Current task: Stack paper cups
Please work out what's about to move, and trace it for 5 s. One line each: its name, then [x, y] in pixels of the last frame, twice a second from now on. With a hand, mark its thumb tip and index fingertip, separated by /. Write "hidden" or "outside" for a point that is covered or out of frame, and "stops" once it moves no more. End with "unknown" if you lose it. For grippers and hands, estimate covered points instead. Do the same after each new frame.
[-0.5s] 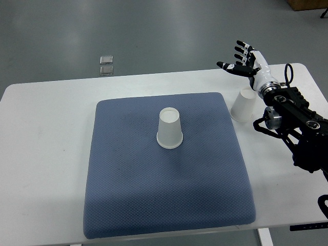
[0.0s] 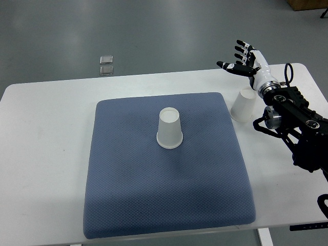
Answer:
white paper cup: [243, 105] [243, 105] [243, 105] [243, 105] [243, 105] [243, 105] [243, 105] [243, 105] [243, 105] [245, 105] [245, 64]
five-fingered robot hand: [217, 64]/[237, 42] [216, 62]/[237, 39] [216, 60]/[236, 37] [221, 65]/[236, 37] [230, 74]/[237, 40] [241, 90]/[236, 57] [249, 102]/[235, 73] [251, 105]/[237, 80] [252, 108]/[238, 87] [251, 105]/[239, 90] [253, 63]/[242, 47]

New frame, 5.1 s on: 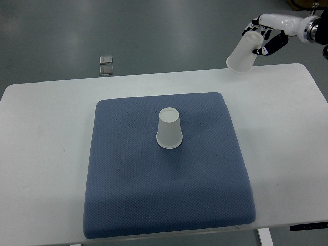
white paper cup: [244, 53] [204, 59] [170, 68] [164, 90] [163, 101] [166, 102] [169, 104] [170, 113] [170, 126] stops
five-fingered robot hand: [253, 52]/[242, 35] [216, 55]/[198, 39] [184, 63]/[160, 47] [176, 85]/[153, 72] [175, 96]/[151, 84] [177, 98]/[154, 87] [179, 100]/[157, 90] [187, 91]/[163, 71] [198, 75]/[172, 38] [214, 62]/[211, 33] [227, 55]/[243, 34]

